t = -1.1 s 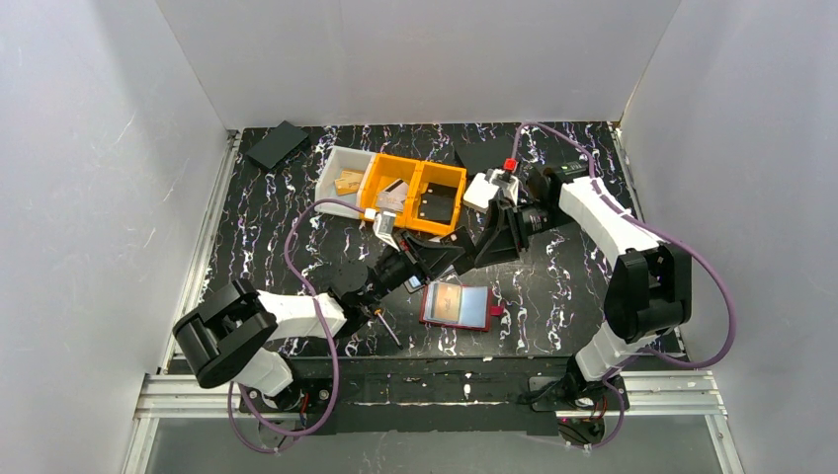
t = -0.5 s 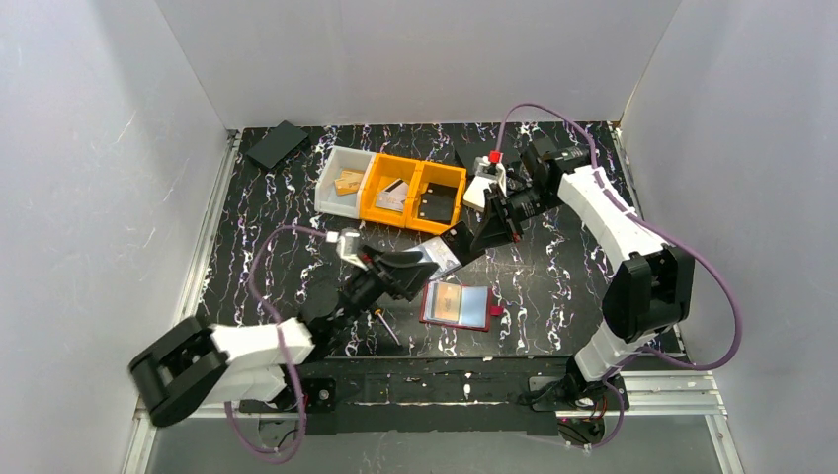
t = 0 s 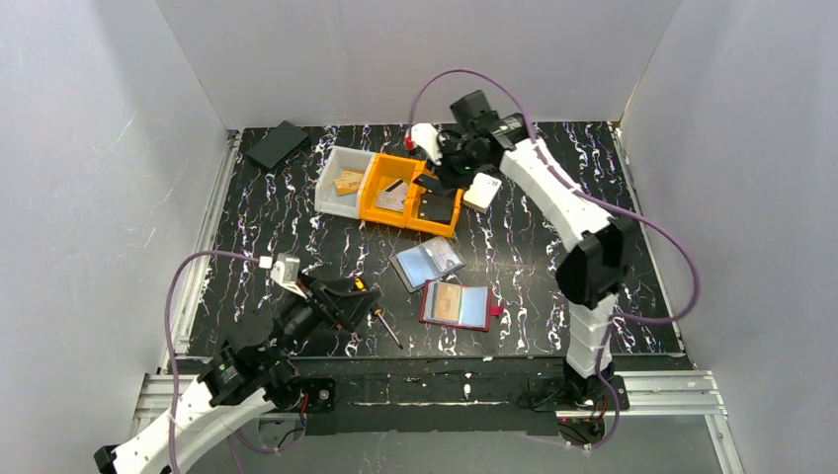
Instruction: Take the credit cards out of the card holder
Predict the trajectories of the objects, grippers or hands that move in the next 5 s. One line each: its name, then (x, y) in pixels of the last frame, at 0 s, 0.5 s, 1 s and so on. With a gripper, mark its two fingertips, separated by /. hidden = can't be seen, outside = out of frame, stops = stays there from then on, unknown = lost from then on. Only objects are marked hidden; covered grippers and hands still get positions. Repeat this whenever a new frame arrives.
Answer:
black credit card: (432, 183) (436, 196) (436, 204) stops
left gripper: (378, 293)/(356, 326) (360, 311)/(339, 345) (359, 312)/(338, 346) (360, 313)/(339, 346) (360, 312)/(339, 346) (366, 289)/(348, 321) (350, 219)/(334, 247) (325, 187)/(303, 216) (325, 189)/(302, 217) (328, 195)/(304, 223) (330, 200)/(305, 228)
right gripper: (437, 179)/(444, 187) (434, 188)/(441, 192) (432, 199)/(440, 201) (430, 207)/(441, 211) (427, 204)/(441, 208) (480, 169)/(491, 184) (548, 178)/(559, 203) (576, 151)/(585, 179) (587, 142)/(593, 172) stops

